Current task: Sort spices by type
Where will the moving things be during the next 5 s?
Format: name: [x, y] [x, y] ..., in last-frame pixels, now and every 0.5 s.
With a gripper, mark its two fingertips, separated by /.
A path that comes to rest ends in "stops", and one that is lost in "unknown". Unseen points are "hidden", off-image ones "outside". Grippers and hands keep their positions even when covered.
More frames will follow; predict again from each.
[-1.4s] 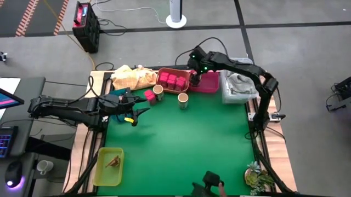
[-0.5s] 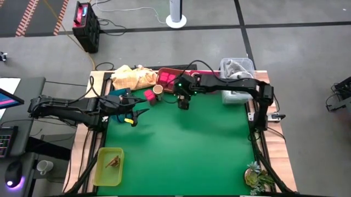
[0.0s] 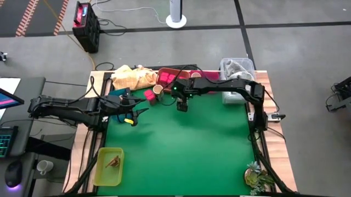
robot's right gripper: [178, 104]/[180, 93] [179, 107]/[182, 98] [182, 107]/[184, 98] [195, 87]/[200, 78] [203, 79]/[209, 72] [202, 81]/[209, 74] [199, 75]/[206, 68] [177, 91]/[181, 80] [163, 99]/[166, 89] [155, 95]/[157, 84] [154, 93]/[156, 82]

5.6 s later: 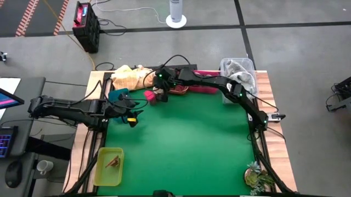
glass spice jar with tan lid: [159, 92] [158, 93] [171, 88] [189, 82] [201, 74] [203, 75] stops
robot's left gripper: [141, 104]/[144, 110] [141, 104]/[144, 110] [141, 103]/[144, 110] [142, 103]/[145, 110] [144, 102]/[147, 109] [145, 101]/[147, 109] [144, 101]/[147, 108] [144, 101]/[147, 108] [144, 101]/[147, 108] [145, 99]/[148, 106] [148, 94]/[149, 100]
robot's right gripper: [155, 96]/[157, 84] [156, 99]/[157, 90] [165, 97]/[166, 88] [185, 93]/[188, 83] [198, 71]/[206, 63] [200, 73]/[207, 67] [199, 77]/[206, 70] [199, 78]/[207, 71] [196, 75]/[204, 65] [175, 106]/[180, 93] [180, 121]/[185, 109]

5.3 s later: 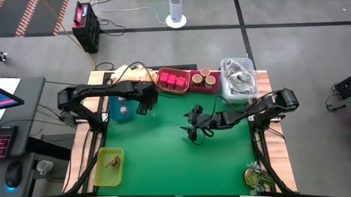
pink spice container: hidden hidden hidden [150, 97] [150, 97] [152, 95] [161, 86] [165, 85] stops
robot's left gripper: [151, 96]/[150, 103] [152, 93]/[147, 99] [151, 92]/[145, 97] [153, 93]/[146, 100] [152, 92]/[145, 98] [150, 90]/[147, 95] [162, 83]/[160, 90] [164, 83]/[163, 90] [167, 77]/[166, 84] stops
robot's right gripper: [180, 127]/[184, 116] [181, 133]/[184, 121] stops

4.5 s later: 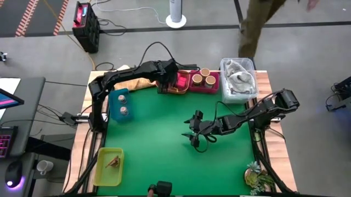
robot's left gripper: [167, 76]/[167, 83] [167, 78]/[167, 85] [167, 79]/[166, 87] [166, 78]/[166, 85] [165, 77]/[164, 85] [162, 78]/[162, 88] [164, 77]/[165, 86] [156, 94]/[157, 101] [155, 105]/[155, 111] [150, 106]/[151, 112] [144, 107]/[145, 114]
robot's right gripper: [182, 135]/[184, 123] [182, 135]/[184, 123] [182, 136]/[184, 124] [182, 136]/[184, 124] [182, 136]/[184, 124] [182, 136]/[184, 124] [186, 131]/[189, 120] [199, 121]/[202, 111] [204, 113]/[207, 103] [217, 103]/[221, 94] [225, 103]/[229, 95]

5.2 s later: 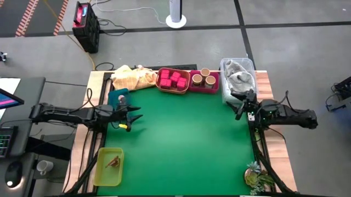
robot's left gripper: [142, 108]/[143, 114] [139, 111]/[140, 117] [139, 113]/[140, 120] [140, 116]/[140, 123] stops

